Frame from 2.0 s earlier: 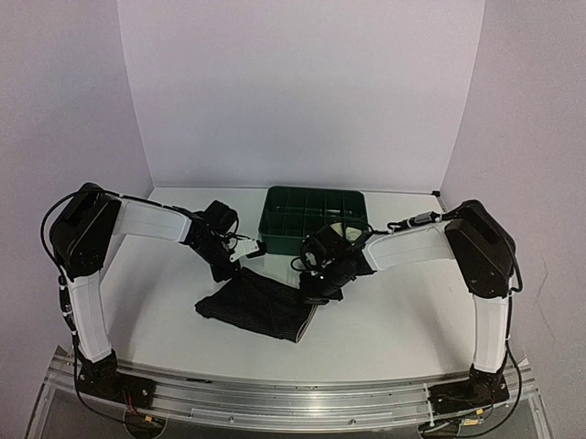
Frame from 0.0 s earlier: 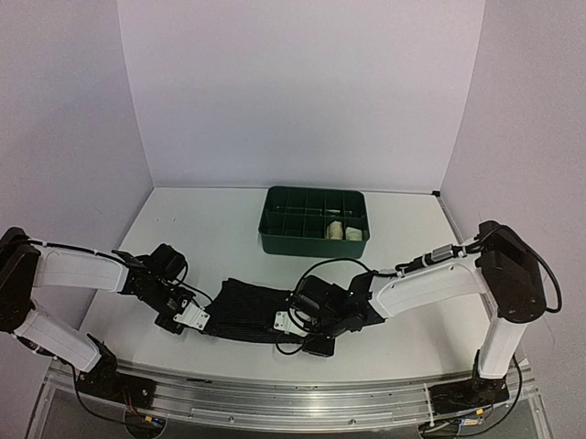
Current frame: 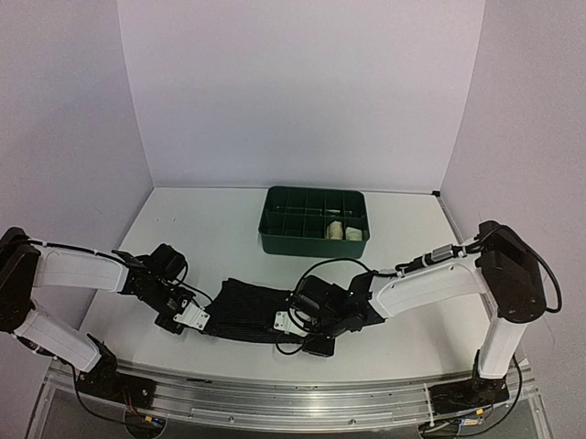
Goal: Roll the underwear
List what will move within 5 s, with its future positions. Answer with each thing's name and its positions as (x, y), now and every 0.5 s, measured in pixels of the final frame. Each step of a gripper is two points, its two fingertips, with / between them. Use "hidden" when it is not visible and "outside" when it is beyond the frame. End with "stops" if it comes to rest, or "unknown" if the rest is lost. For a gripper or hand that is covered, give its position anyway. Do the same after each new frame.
black striped underwear: (261, 313) (256, 323) (253, 328) (253, 329) (252, 330) (251, 332) (251, 332) (251, 332) (257, 326) stops
robot's left gripper: (198, 325)/(197, 326) (193, 333)/(186, 345) (190, 317)/(176, 340) (181, 338)/(179, 343) (225, 288)/(224, 293) (223, 247)/(225, 259) (247, 277)/(245, 293) (243, 294)/(245, 307) (237, 285)/(242, 300) (257, 290)/(261, 306) (255, 317)/(262, 326)
robot's right gripper: (302, 343)/(302, 342) (289, 374)/(291, 364) (276, 346)/(285, 328) (300, 309)/(300, 309) (291, 353)/(291, 353) (283, 333)/(290, 330) (278, 305)/(299, 308) (274, 307)/(287, 310) (287, 302)/(287, 302) (287, 296)/(300, 301) (281, 330)/(302, 338)

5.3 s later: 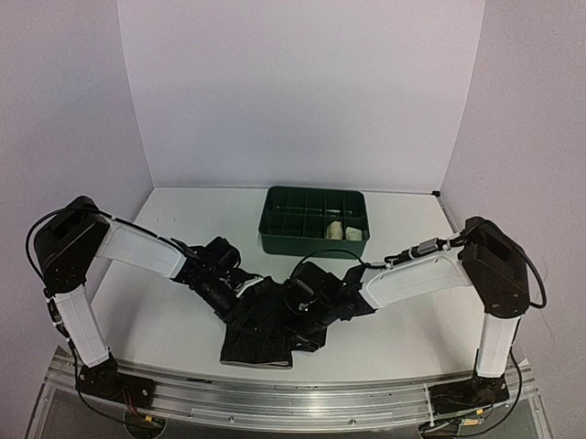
black striped underwear: (260, 323) (264, 322) (269, 320) (264, 321) (252, 321) (245, 321) (245, 318) (250, 315) (258, 313) (267, 310) (274, 308)
robot's left gripper: (256, 331)/(264, 335) (254, 333)/(262, 336) (236, 287)/(248, 287) (239, 300)/(245, 300) (245, 306)/(245, 306) (245, 308)/(246, 307) (235, 265)/(249, 265) (252, 298)/(262, 301) (260, 310)/(267, 312) (264, 309)/(265, 309) (271, 289)/(271, 289)
robot's right gripper: (271, 338)/(290, 347) (282, 341)/(282, 342) (291, 329)/(291, 329) (281, 321)/(282, 321) (250, 330)/(251, 330) (246, 345)/(246, 345) (248, 345)/(248, 345) (248, 345)/(249, 345) (250, 345)/(250, 345) (264, 340)/(264, 339) (286, 319)/(289, 315)

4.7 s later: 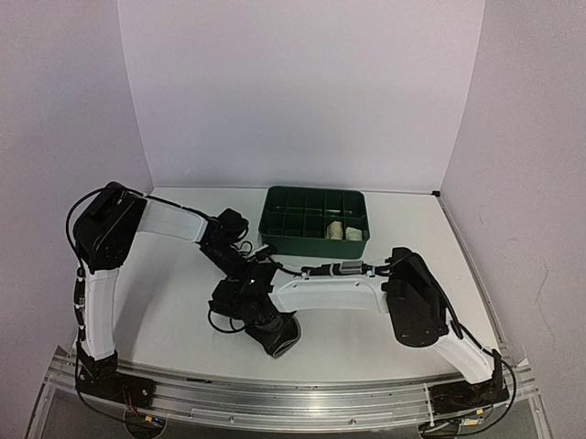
robot's left gripper: (267, 296)/(268, 296) (269, 289)/(269, 289) (267, 290)/(268, 290) (267, 289)/(268, 289) (267, 289)/(267, 289) (265, 288)/(266, 288) (261, 284)/(262, 284) (261, 288)/(261, 288) (256, 278)/(263, 278) (230, 273)/(248, 273) (250, 299)/(264, 301)
robot's right gripper: (278, 328)/(278, 327) (281, 322)/(289, 310) (258, 305)/(276, 288) (303, 312)/(335, 304) (293, 308)/(316, 306) (296, 306)/(297, 305) (275, 334)/(275, 333) (263, 347)/(264, 347) (262, 353)/(262, 352) stops

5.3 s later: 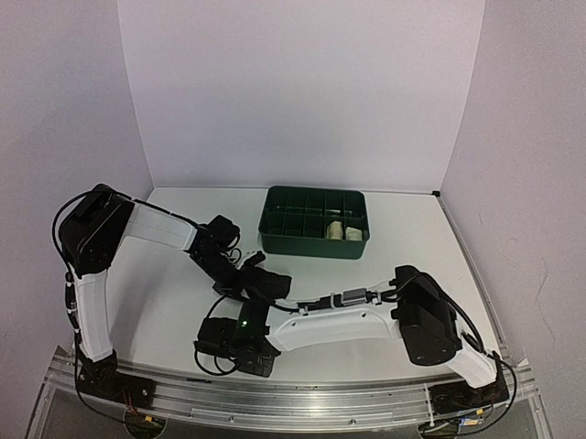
robot's left gripper: (255, 303)/(256, 303) (257, 302)/(258, 302) (260, 304)/(260, 304) (261, 305)/(262, 305) (259, 306)/(262, 306) (246, 286)/(255, 285) (261, 288)/(261, 288) (263, 282)/(268, 282) (254, 277)/(264, 276) (267, 289)/(268, 289) (266, 290)/(267, 290)
robot's right gripper: (261, 354)/(261, 351) (241, 364)/(248, 340) (265, 300)/(284, 289) (287, 296)/(304, 297) (287, 291)/(287, 291) (285, 290)/(285, 290) (279, 278)/(279, 278) (284, 280)/(284, 280) (288, 279)/(289, 279) (284, 277)/(284, 277) (267, 290)/(291, 275)

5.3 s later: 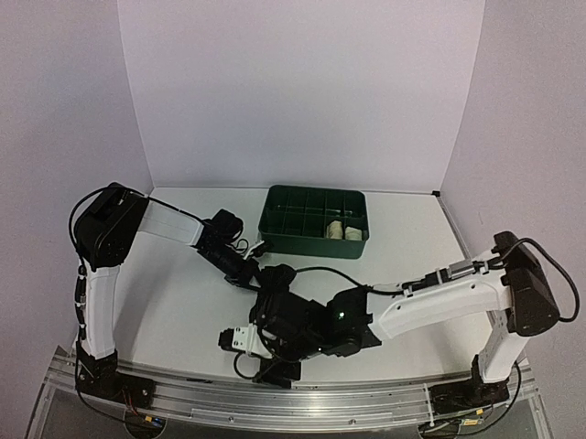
black striped underwear: (271, 313) (270, 313) (268, 313) (268, 317) (267, 320) (266, 322) (266, 322) (264, 322) (259, 323) (257, 319) (255, 316)
robot's left gripper: (266, 290)/(267, 290) (266, 290)/(267, 290) (266, 290)/(267, 290) (248, 273)/(256, 275) (220, 274)/(215, 295) (256, 336)/(235, 371) (254, 352)/(249, 359) (250, 352)/(249, 356) (240, 358)/(239, 360) (242, 346)/(241, 347) (242, 347)/(241, 348)
robot's right gripper: (255, 374)/(259, 340) (272, 370)/(272, 339) (267, 349)/(267, 348) (264, 362)/(264, 362) (260, 362)/(260, 362) (259, 360)/(259, 360) (259, 360)/(259, 360) (259, 353)/(267, 353) (284, 344)/(294, 338) (250, 366)/(252, 342) (247, 354)/(246, 331)

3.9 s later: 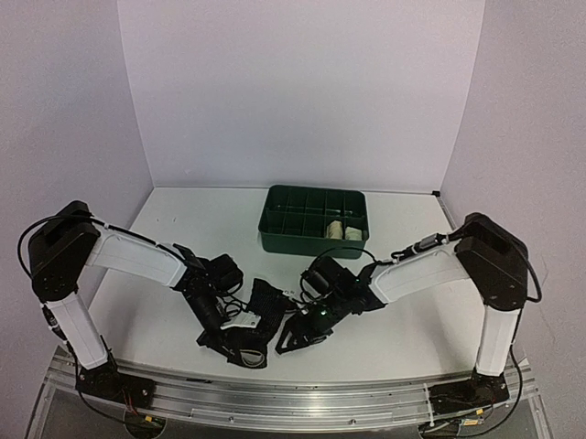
robot's left gripper: (242, 358)/(241, 361) (242, 346)/(241, 347) (242, 347)/(241, 348) (242, 347)/(241, 348) (233, 312)/(227, 319) (221, 322)/(206, 350) (240, 342)/(226, 365) (237, 350)/(235, 353) (236, 350)/(234, 354) stops
robot's right gripper: (278, 349)/(288, 346) (261, 369)/(265, 346) (250, 359)/(249, 335) (248, 344)/(248, 342) (250, 357)/(250, 355) (245, 360)/(246, 359) (244, 359)/(245, 358) (244, 358)/(245, 358) (259, 333)/(274, 330) (278, 309)/(295, 311) (277, 301)/(277, 301)

